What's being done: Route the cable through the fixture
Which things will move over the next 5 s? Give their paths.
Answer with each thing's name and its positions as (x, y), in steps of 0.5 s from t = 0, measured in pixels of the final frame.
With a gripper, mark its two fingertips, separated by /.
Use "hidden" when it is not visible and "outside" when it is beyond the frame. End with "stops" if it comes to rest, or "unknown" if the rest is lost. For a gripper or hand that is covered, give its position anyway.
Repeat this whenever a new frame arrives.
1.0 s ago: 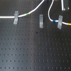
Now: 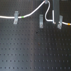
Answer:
white cable with colored bands: (38, 7) (37, 6) (37, 6) (36, 7) (37, 6) (38, 6) (37, 8) (36, 11) (36, 13) (36, 14) (35, 14)
robot gripper: (46, 3)/(46, 2) (43, 4)/(43, 3) (41, 6)/(41, 5) (39, 8)/(39, 6) (38, 7)/(38, 6) (37, 8)/(37, 7) (36, 10)/(37, 10) (36, 13)/(37, 12) (36, 16)/(37, 15) (35, 16)/(36, 15) (34, 16)/(35, 15)

